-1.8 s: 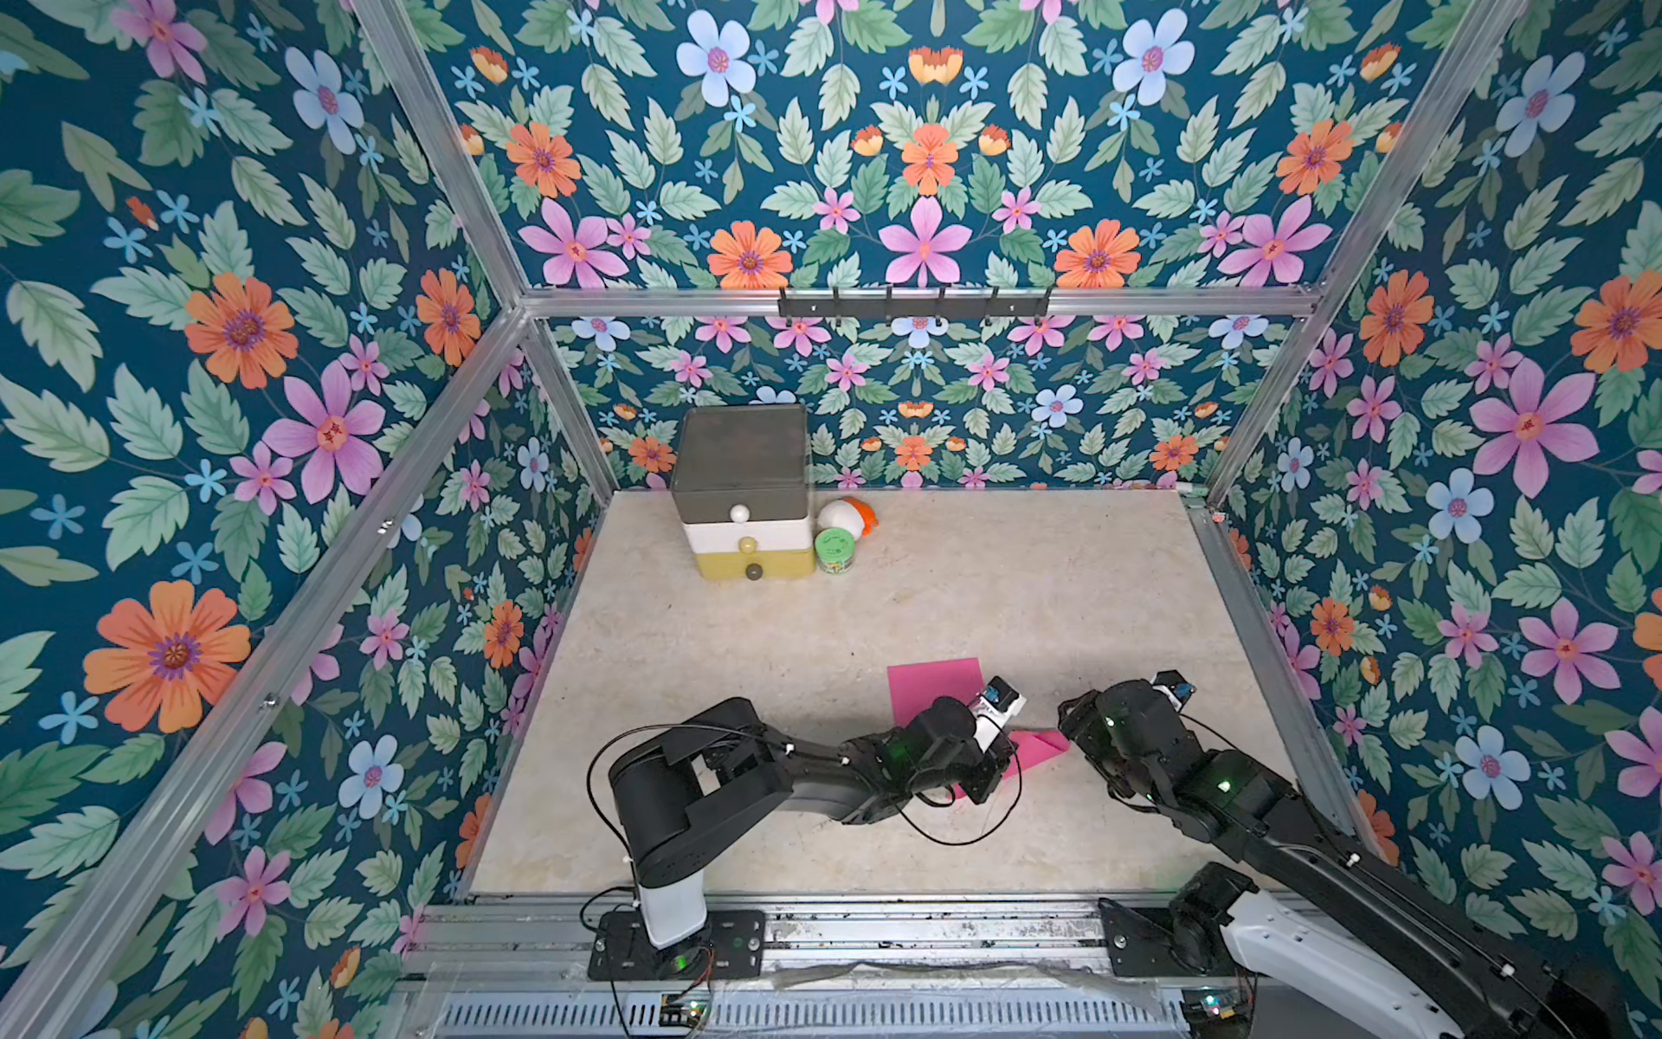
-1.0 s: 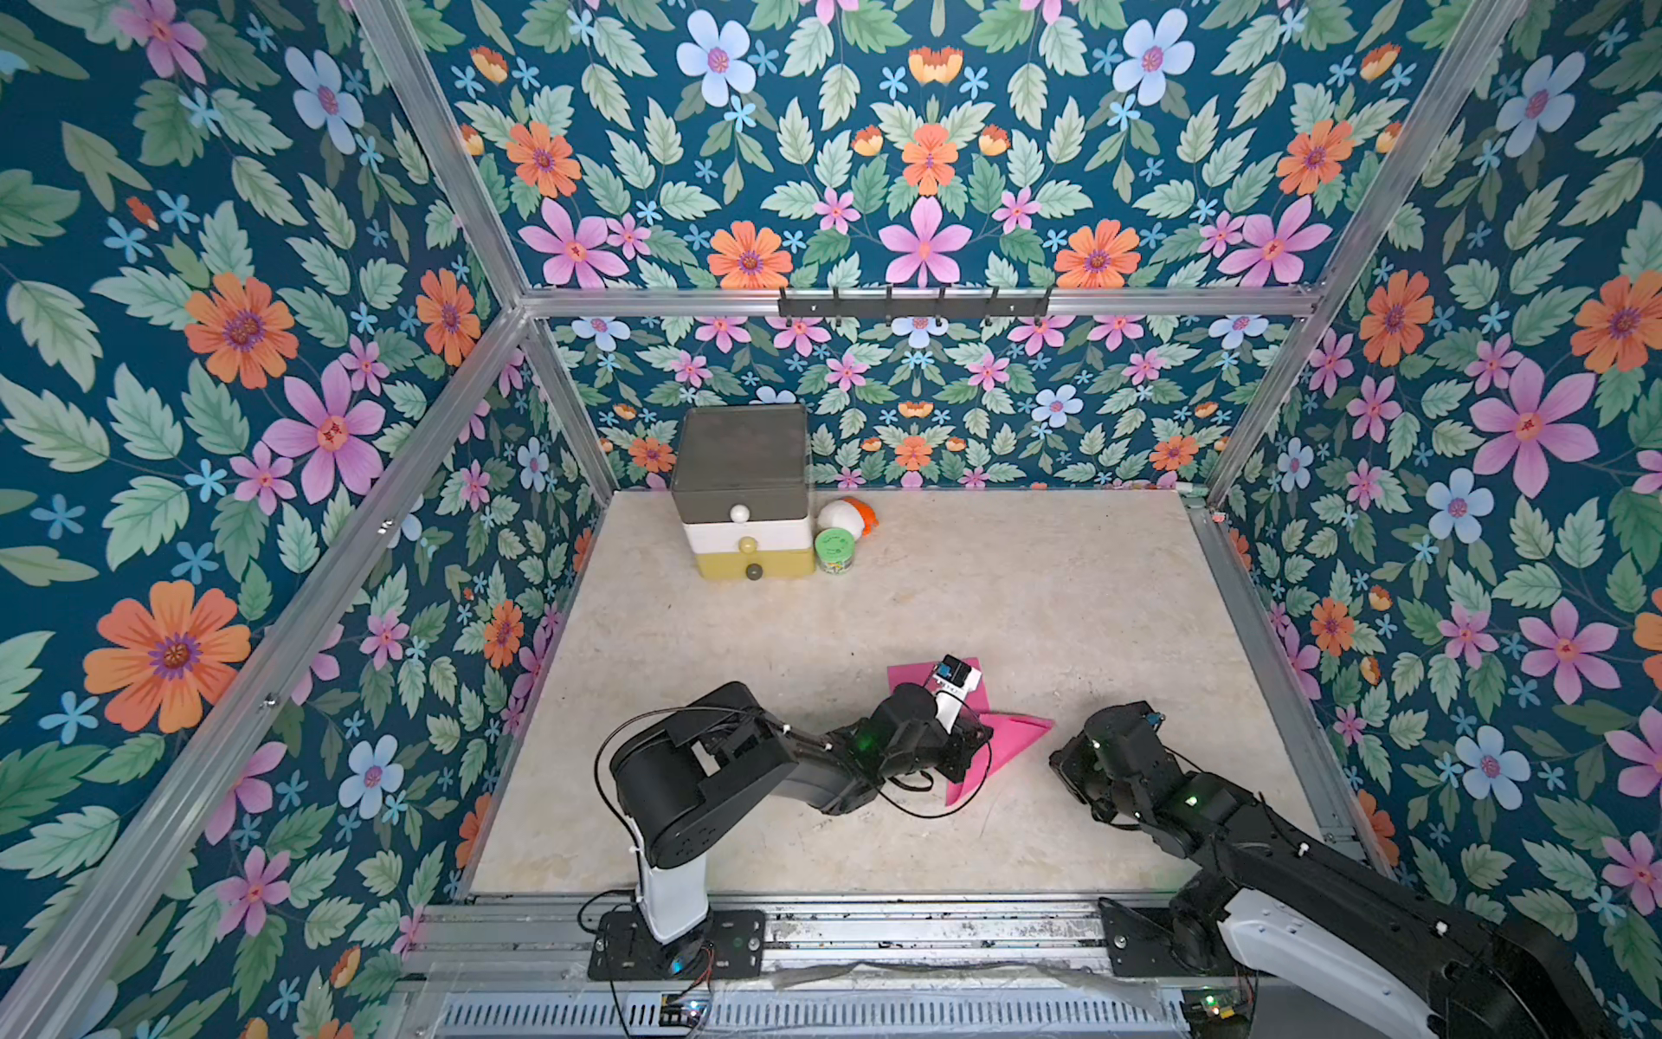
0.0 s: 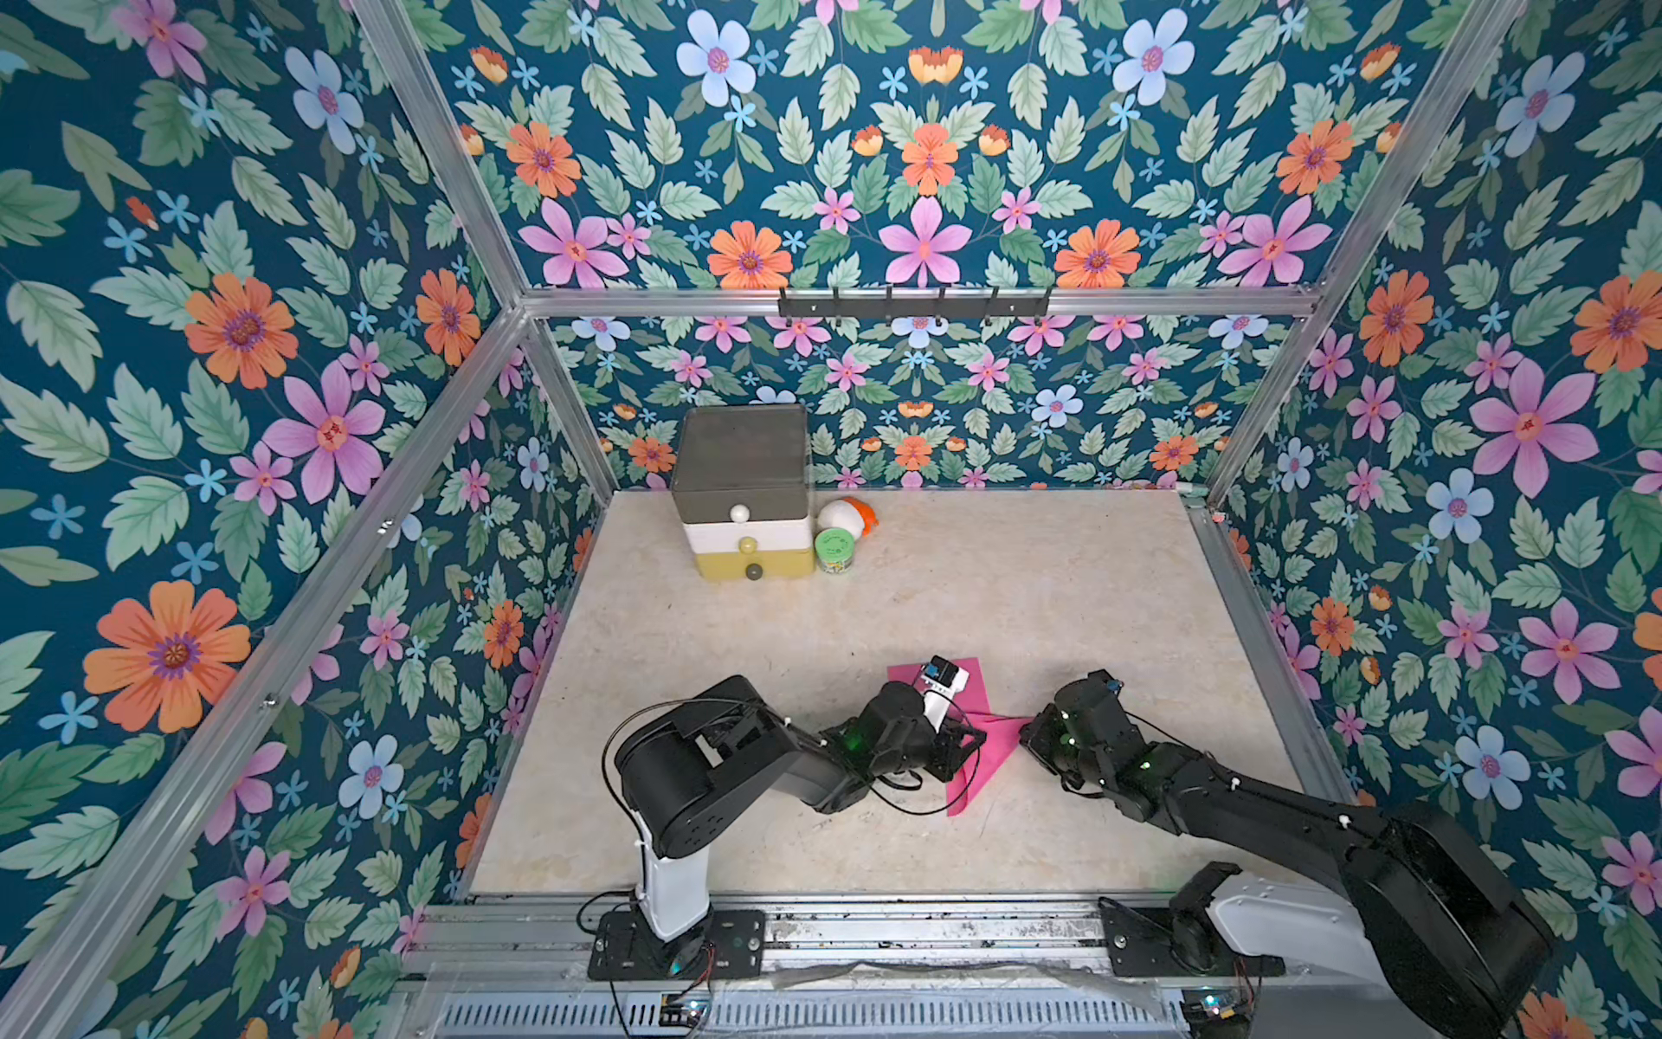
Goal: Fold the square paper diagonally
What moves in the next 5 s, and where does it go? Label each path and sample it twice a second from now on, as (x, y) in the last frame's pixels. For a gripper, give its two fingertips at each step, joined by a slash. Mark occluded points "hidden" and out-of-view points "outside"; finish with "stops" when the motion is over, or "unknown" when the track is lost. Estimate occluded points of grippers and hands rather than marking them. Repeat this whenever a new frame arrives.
right gripper: (1023, 725)/(1018, 738) (1022, 720)/(1021, 736) (1019, 717)/(1024, 738) (1009, 715)/(1027, 753) (996, 730)/(1022, 772) (1019, 693)/(1039, 734) (1013, 699)/(1041, 740) (976, 720)/(982, 730) (963, 735)/(966, 743) stops

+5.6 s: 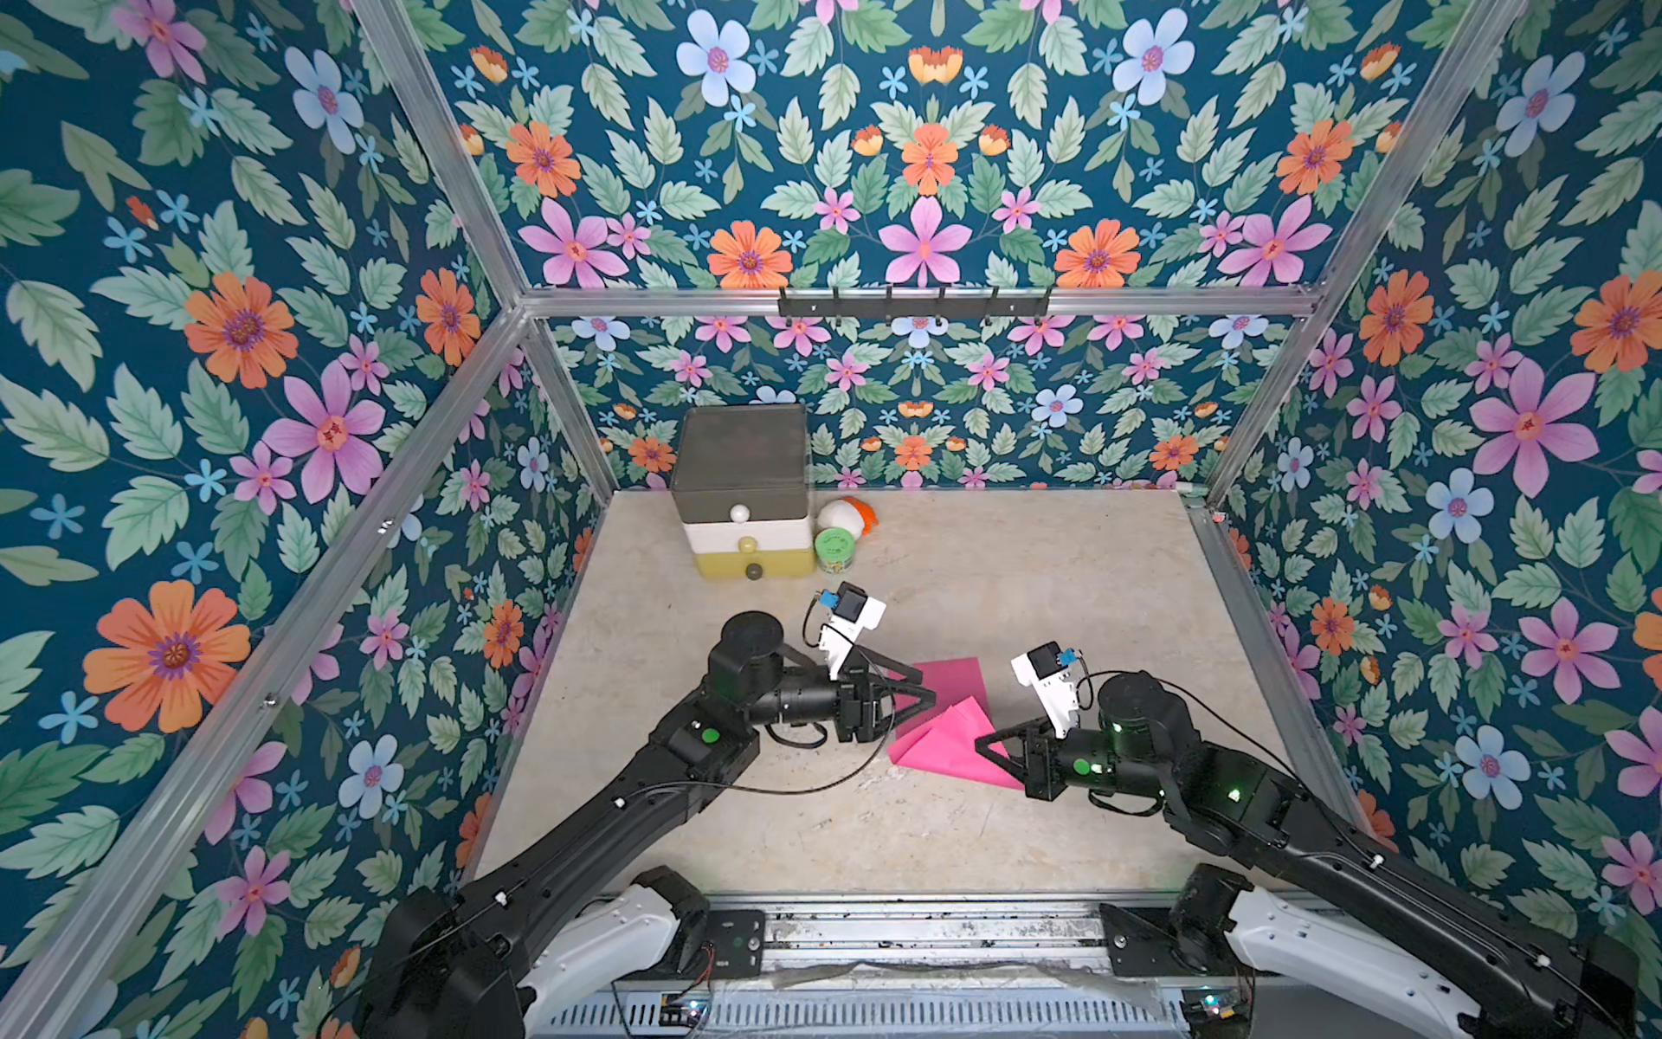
left gripper: (935, 694)/(935, 701) (942, 707)/(942, 714) (947, 716)/(947, 724) (945, 714)/(945, 722) (944, 715)/(944, 723) (940, 723)/(940, 731) (933, 724)/(933, 732) (931, 725)/(931, 733) (936, 731)/(936, 739) stops
right gripper: (974, 743)/(976, 751) (967, 743)/(968, 751) (961, 742)/(961, 750) (963, 740)/(963, 748) (976, 718)/(979, 730) (1002, 697)/(1008, 716) (984, 715)/(988, 732) (952, 764)/(956, 778) stops

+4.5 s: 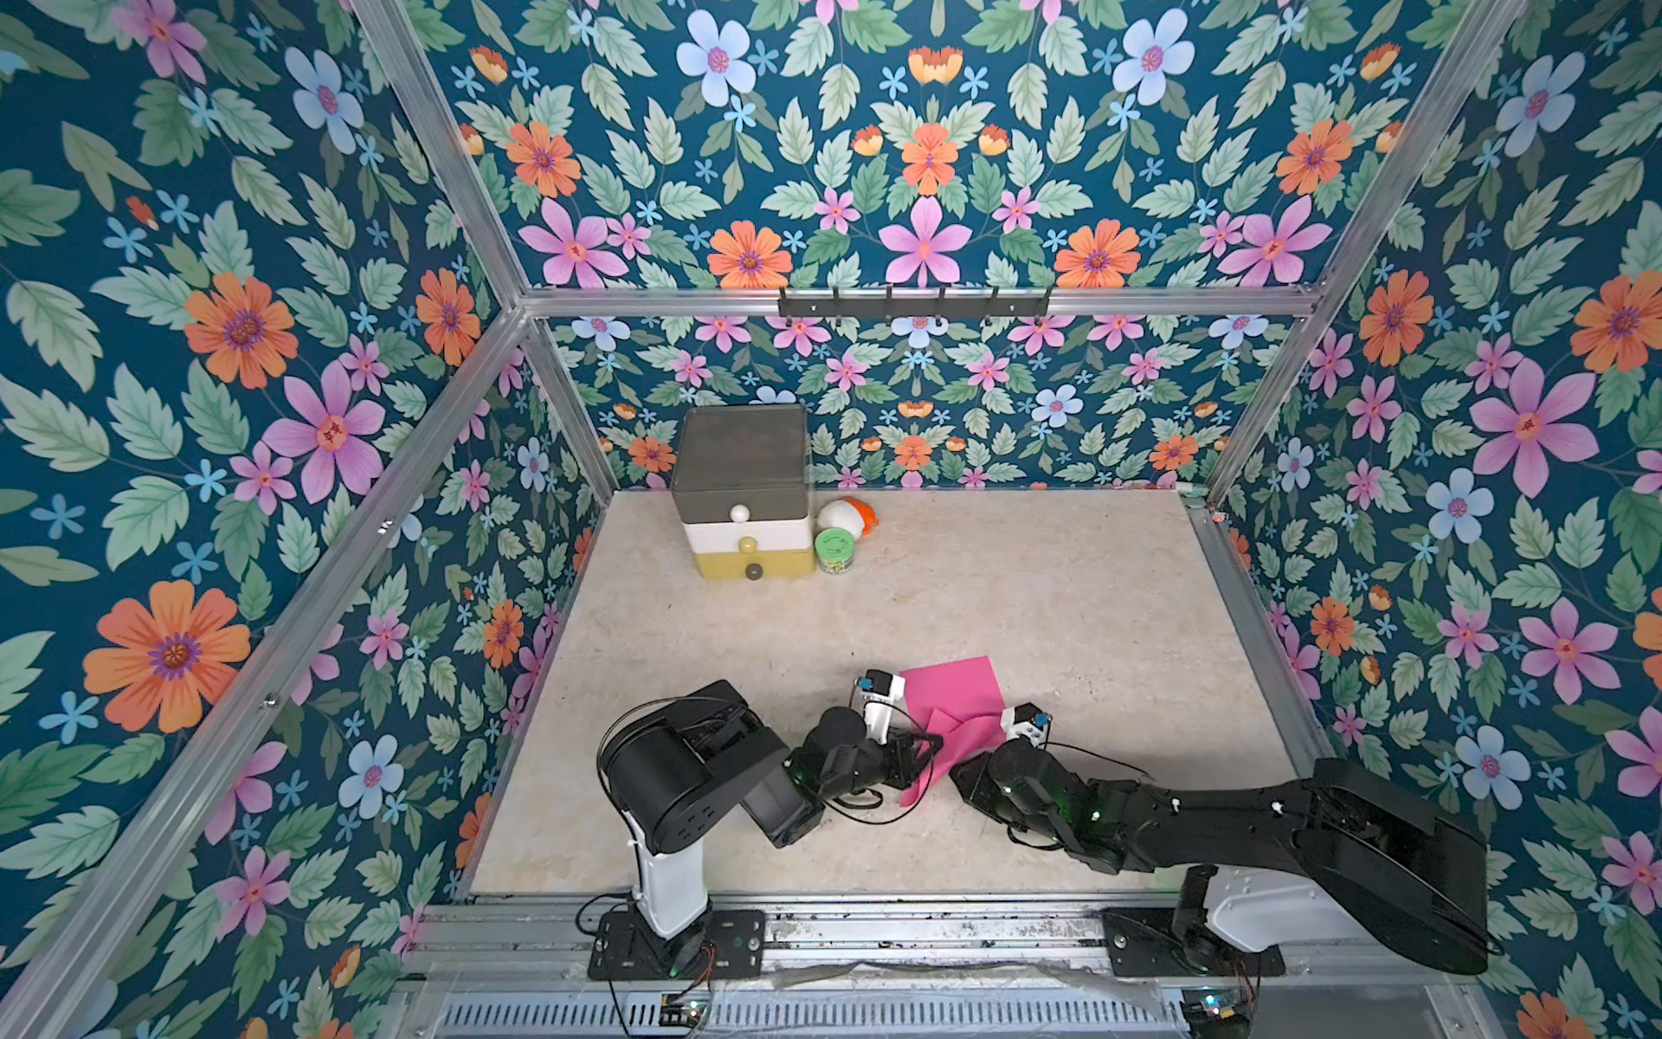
right gripper: (948, 769)/(953, 782) (950, 771)/(956, 784) (956, 769)/(958, 782) (957, 758)/(961, 772) (978, 719)/(982, 736) (963, 688)/(970, 708) (948, 700)/(954, 719) (938, 710)/(946, 731) (939, 705)/(947, 726) (945, 695)/(953, 717) (932, 711)/(940, 728)

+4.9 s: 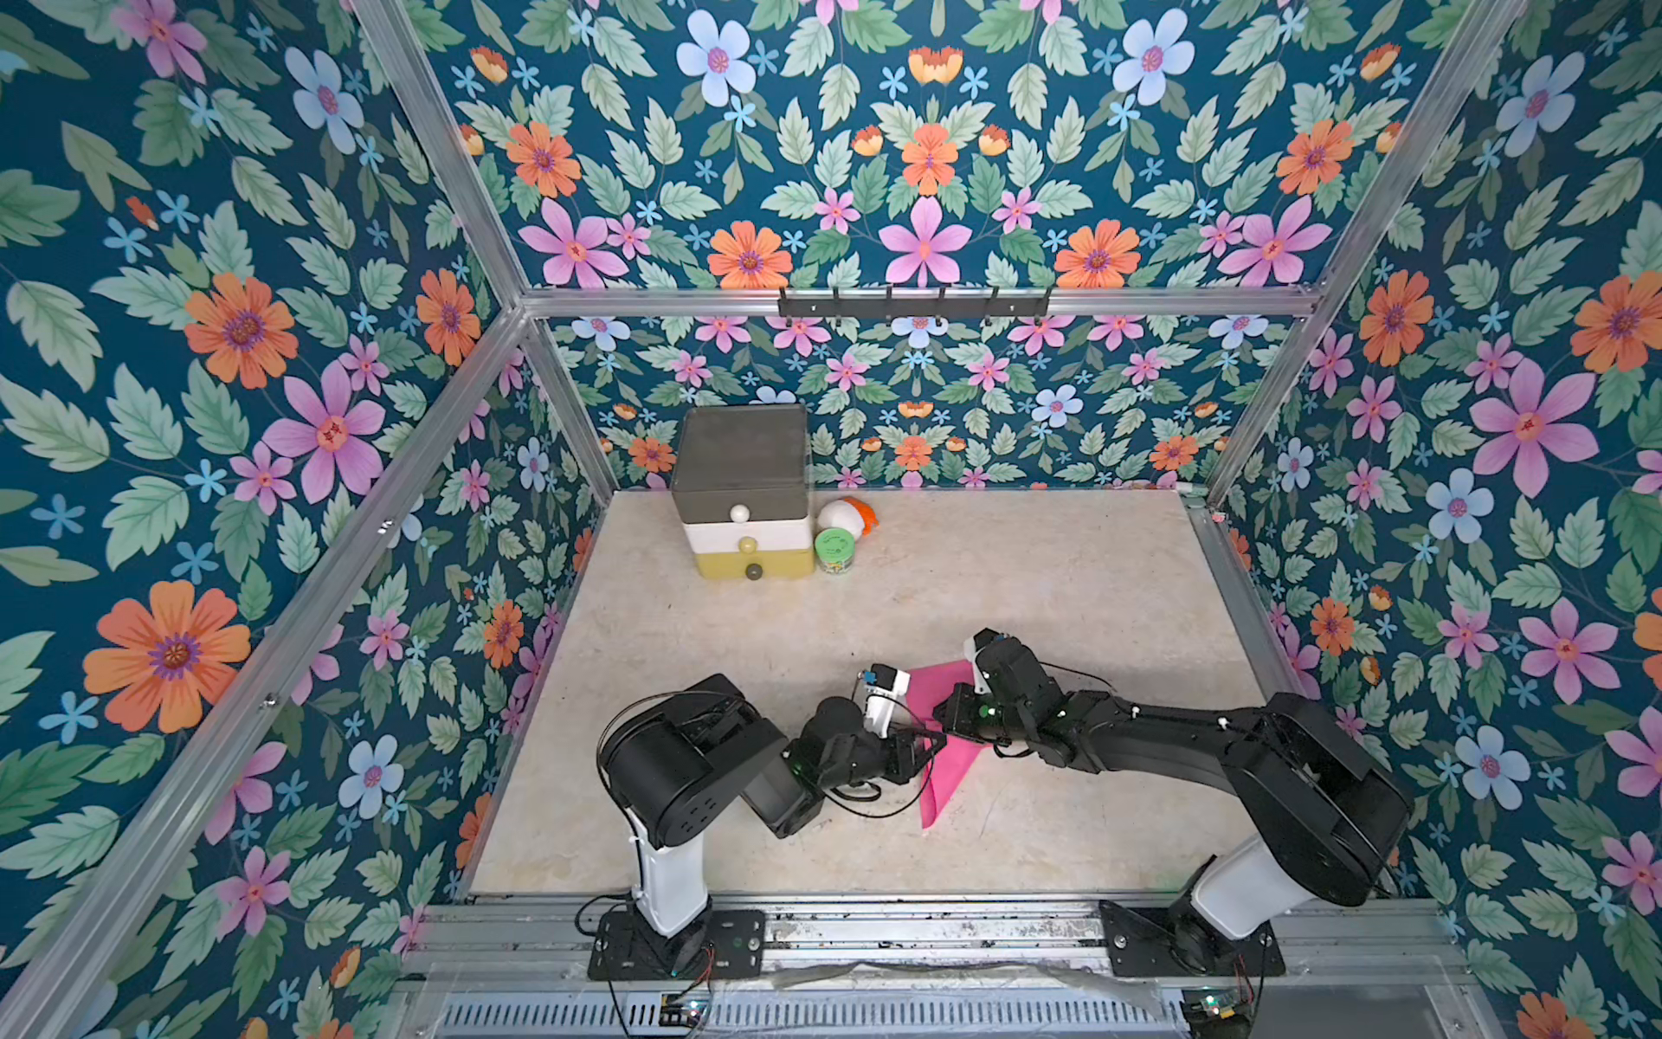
folded pink paper: (953, 753) (956, 756) (956, 753) (964, 749) (970, 745) (976, 750) (964, 781) (949, 795) stops
left gripper: (945, 738)/(945, 745) (945, 738)/(945, 745) (945, 735)/(945, 743) (951, 726)/(951, 734) (957, 717)/(957, 725) (969, 725)/(969, 733) (975, 757)/(973, 765) (957, 766)/(954, 774) (953, 766)/(950, 774) (953, 758)/(950, 766) (941, 736)/(940, 754)
right gripper: (932, 709)/(940, 727) (930, 717)/(938, 732) (948, 694)/(958, 714) (965, 699)/(970, 715) (979, 707)/(981, 718) (994, 697)/(994, 707) (969, 723)/(969, 732) (955, 753)/(955, 760) stops

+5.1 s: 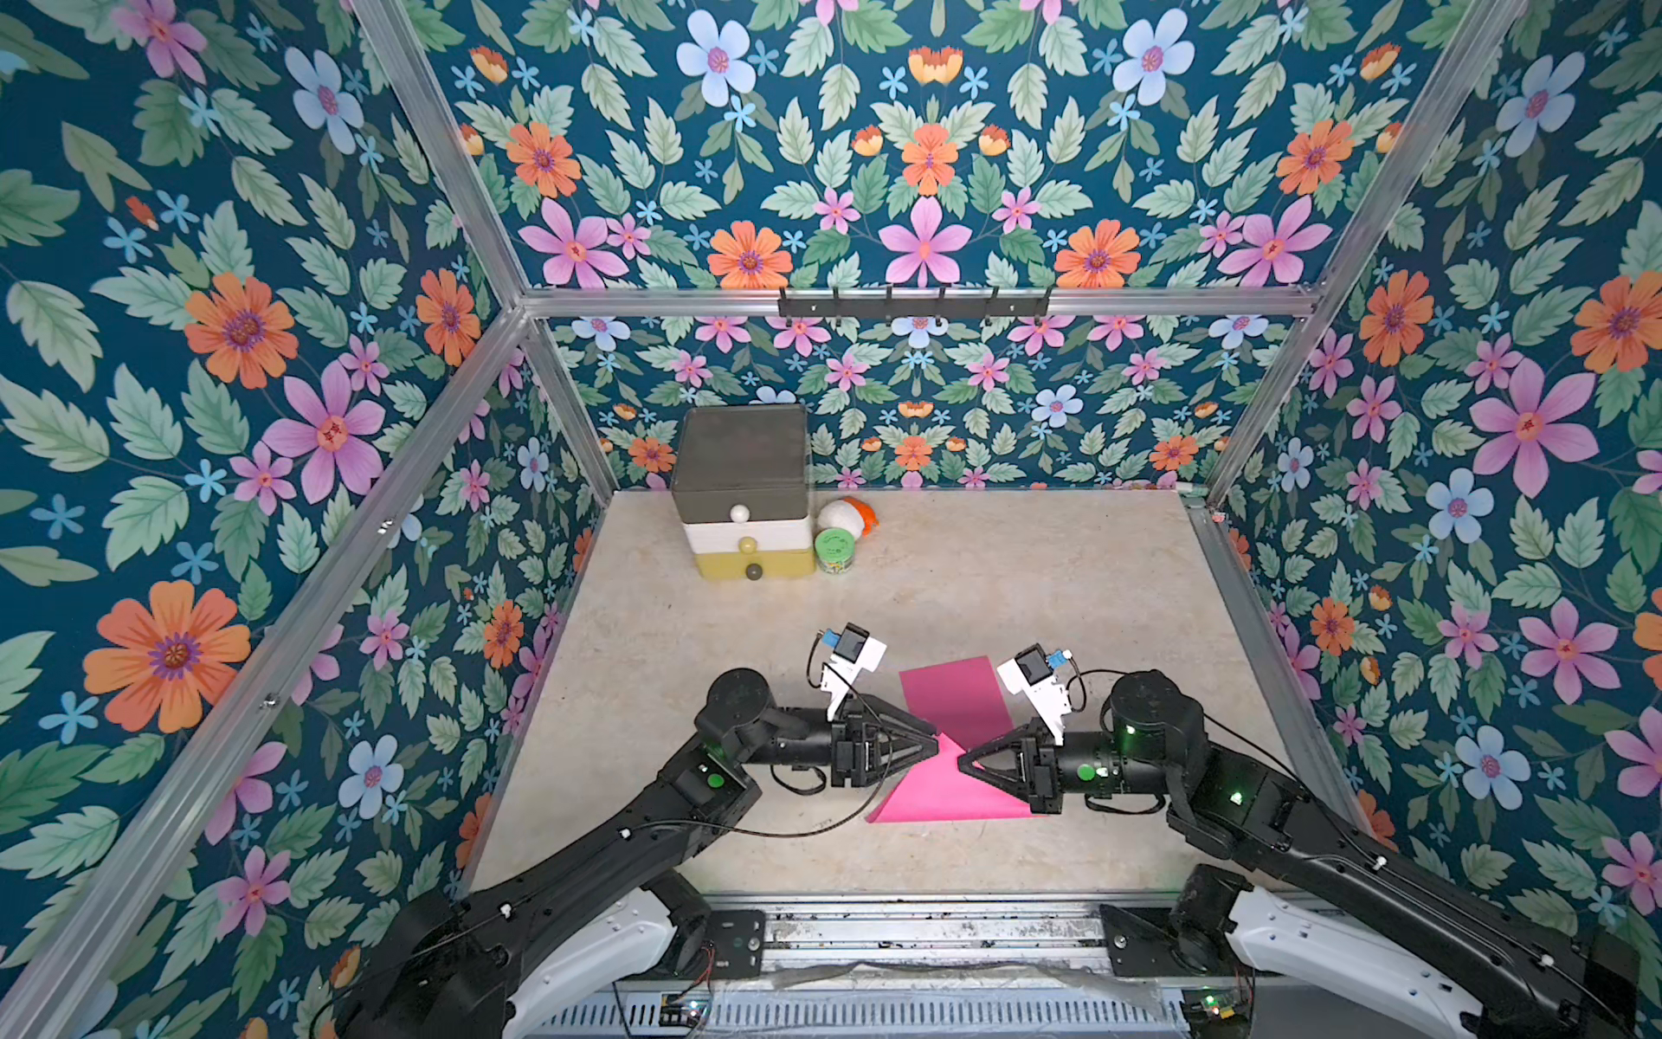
folded pink paper: (948, 784) (945, 787) (959, 787) (978, 796) (979, 797) (967, 793) (959, 792) (955, 792) stops
left gripper: (938, 730)/(938, 751) (930, 725)/(930, 740) (933, 742)/(933, 752) (958, 752)/(958, 760) (964, 751)/(964, 758) (956, 745)/(956, 753) (953, 744)/(953, 752) (958, 745)/(958, 753) (960, 738)/(960, 747) (937, 726)/(937, 736) (940, 733)/(940, 743)
right gripper: (958, 756)/(958, 766) (958, 758)/(958, 769) (968, 759)/(968, 767) (988, 772)/(988, 781) (986, 774)/(986, 784) (972, 770)/(974, 780) (963, 768)/(965, 778) stops

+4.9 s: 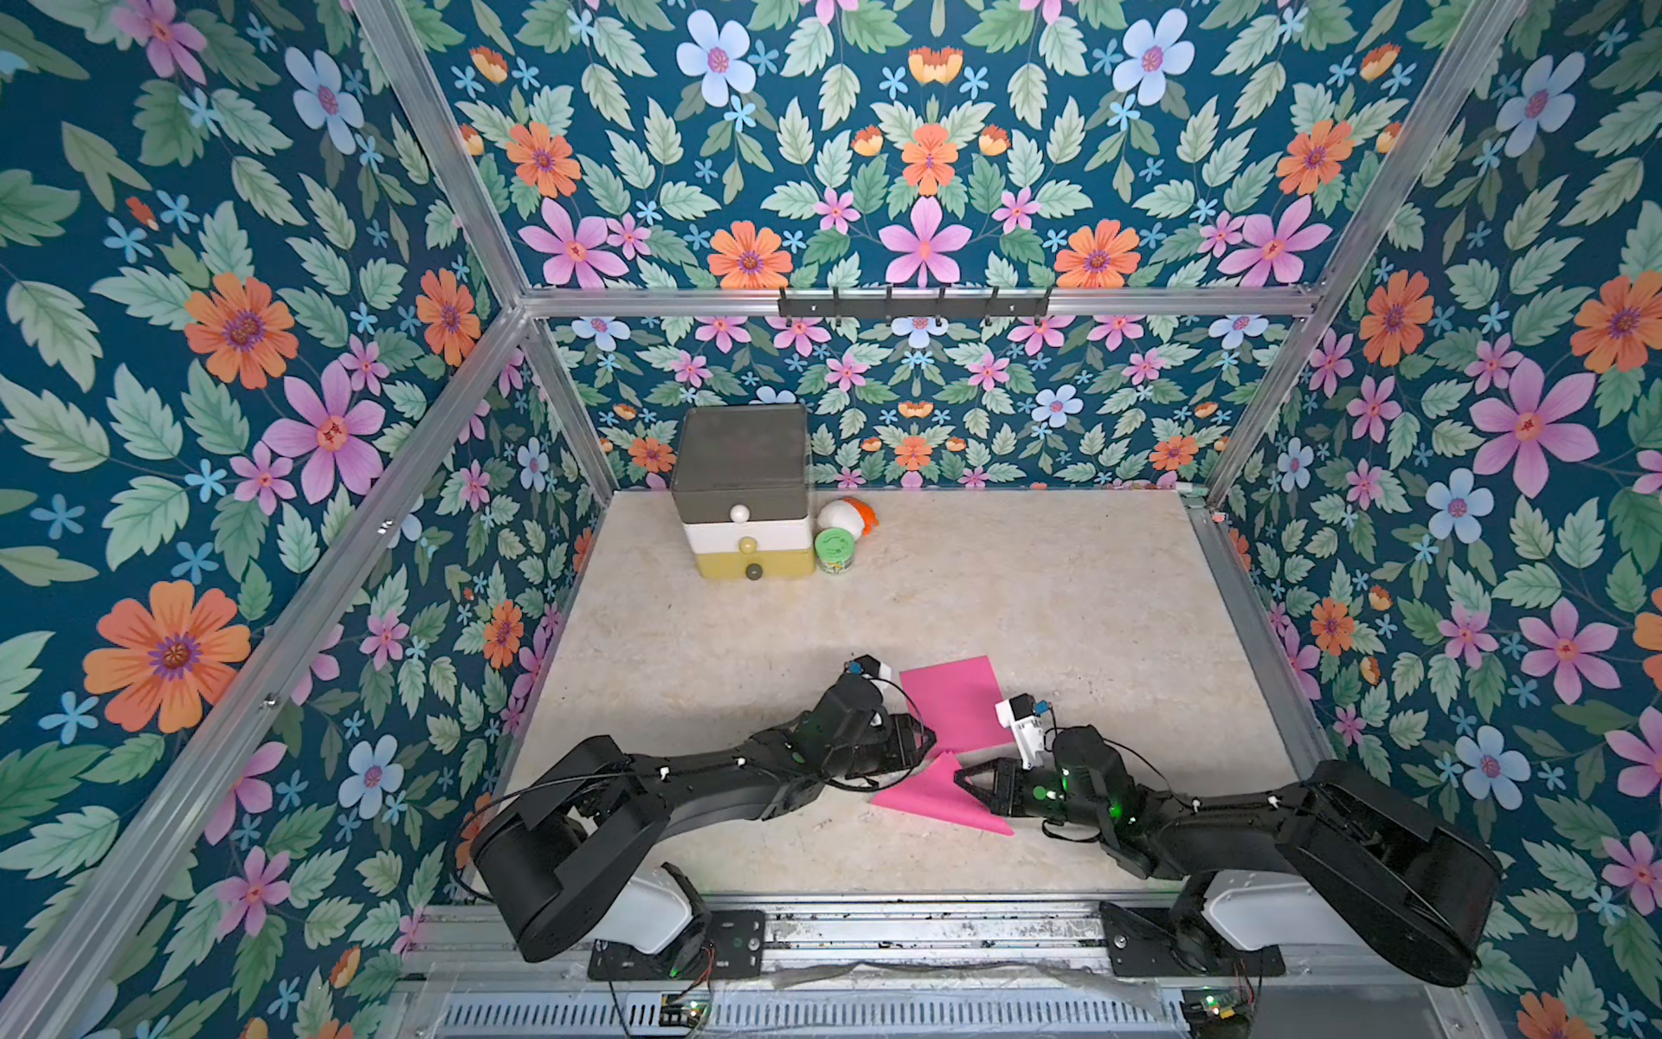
folded pink paper: (943, 792) (943, 792) (946, 792) (950, 783) (948, 788) (947, 789) (945, 785) (934, 783) (918, 784) (908, 788) (904, 790)
left gripper: (935, 730)/(935, 740) (953, 743)/(953, 751) (936, 711)/(936, 719) (944, 724)/(944, 731) (948, 741)/(948, 749) (947, 742)/(947, 750) (945, 736)/(945, 744) (919, 748)/(919, 756) (900, 750)/(900, 759) stops
right gripper: (953, 769)/(956, 779) (950, 771)/(950, 782) (955, 768)/(955, 778) (962, 755)/(962, 765) (958, 761)/(958, 771) (956, 758)/(956, 768) (956, 742)/(956, 753) (958, 759)/(959, 769) (925, 759)/(930, 771) (911, 778)/(914, 790) (911, 792)/(914, 803)

